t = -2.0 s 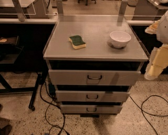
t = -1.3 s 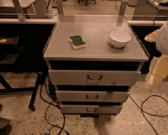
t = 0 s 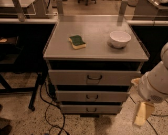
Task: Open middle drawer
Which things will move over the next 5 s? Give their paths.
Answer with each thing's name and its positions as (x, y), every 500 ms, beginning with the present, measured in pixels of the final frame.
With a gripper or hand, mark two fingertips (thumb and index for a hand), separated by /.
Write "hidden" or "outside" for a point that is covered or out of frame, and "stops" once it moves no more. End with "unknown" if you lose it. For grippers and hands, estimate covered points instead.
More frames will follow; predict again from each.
robot gripper: (132, 81)/(137, 126) (124, 88)/(128, 129) (117, 94)/(120, 131) (115, 95)/(116, 130) (113, 97)/(113, 128) (111, 96)/(109, 125) (109, 94)/(105, 118) (109, 94)/(105, 118) (109, 91)/(104, 114) (108, 91)/(102, 112) (107, 91)/(102, 111)
human hand: outside outside outside outside outside (2, 117)/(0, 120) outside (5, 126)/(1, 127) (12, 123)/(4, 123) (8, 122)/(2, 123) outside

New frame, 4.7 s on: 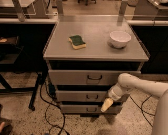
grey drawer with metal handle: (92, 94) (92, 94) (92, 94) (92, 94) (92, 94) (92, 94) (92, 95) (93, 97) (93, 99) stops
robot gripper: (107, 91)/(102, 111) (108, 91)/(102, 110) (108, 90)/(102, 111) (108, 90)/(102, 111) (107, 89)/(100, 109) (105, 90)/(99, 109) (105, 92)/(100, 112) (109, 95)/(105, 117) (116, 99)/(113, 123) (117, 100)/(114, 123) (110, 98)/(107, 120)

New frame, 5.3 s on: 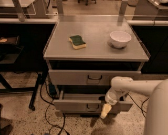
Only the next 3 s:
grey drawer with metal handle: (93, 100) (93, 100) (93, 102) (93, 104) (93, 108) (93, 108) (93, 109)
black wheeled office chair: (87, 1) (87, 1) (87, 1) (87, 1) (87, 2) (90, 2) (93, 2)
robot gripper: (106, 97)/(102, 118) (104, 99)/(101, 120) (108, 102)/(105, 124) (114, 106)/(112, 128) (120, 111)/(118, 133) (120, 112)/(119, 134) (122, 115)/(121, 134)

